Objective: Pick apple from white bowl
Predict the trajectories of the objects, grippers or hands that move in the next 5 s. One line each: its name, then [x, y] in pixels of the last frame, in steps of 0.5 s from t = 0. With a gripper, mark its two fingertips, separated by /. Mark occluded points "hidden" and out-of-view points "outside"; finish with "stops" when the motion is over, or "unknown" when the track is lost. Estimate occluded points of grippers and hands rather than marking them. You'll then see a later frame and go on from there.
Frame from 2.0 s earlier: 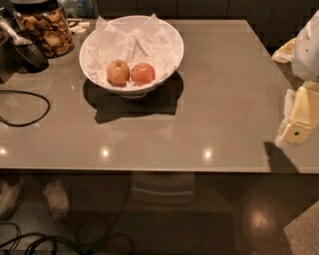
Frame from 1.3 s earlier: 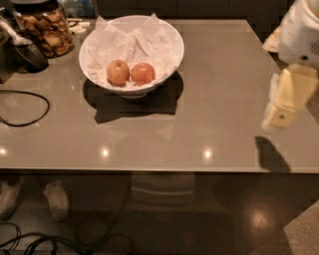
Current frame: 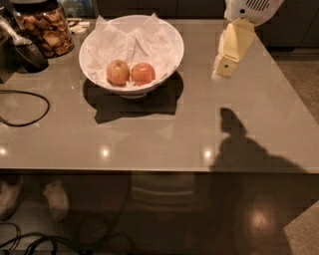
robot gripper with yellow fingers: [220, 80]/[221, 71] [202, 70]/[203, 62] [190, 65]/[191, 58] [180, 63]/[181, 56] [169, 61]/[171, 55] [160, 62]/[162, 55] [154, 61]/[156, 55] [151, 63]/[153, 56] [150, 67]/[151, 58] [148, 71]/[150, 61] [147, 75]/[148, 63]

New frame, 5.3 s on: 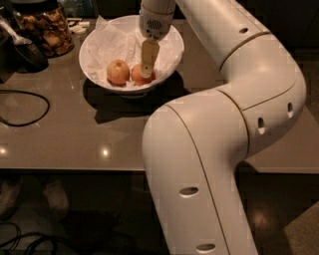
robot gripper with yellow fingers: [146, 77]/[147, 64] [145, 79]/[147, 66] [145, 81]/[147, 67] [145, 81]/[147, 67] [146, 82]/[147, 68] [143, 84]/[146, 68] [142, 85]/[145, 69] [140, 86]/[144, 69] [140, 86]/[143, 70] [140, 85]/[143, 71] [140, 83]/[143, 68]

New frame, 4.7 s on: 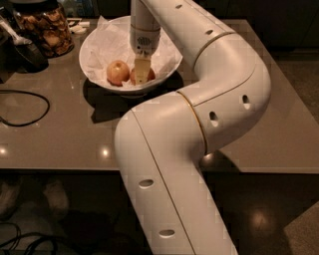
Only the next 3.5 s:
red apple: [143, 76] [142, 71] [141, 66] [137, 55] [133, 45] [129, 40] [126, 34] [128, 39]
robot gripper with yellow fingers: [141, 85]/[143, 71] [139, 81]/[142, 67] [138, 77]/[142, 62] [134, 67]/[138, 53] [130, 58]/[134, 44] [127, 54]/[130, 40] [124, 50]/[127, 36] [125, 55]/[129, 41]

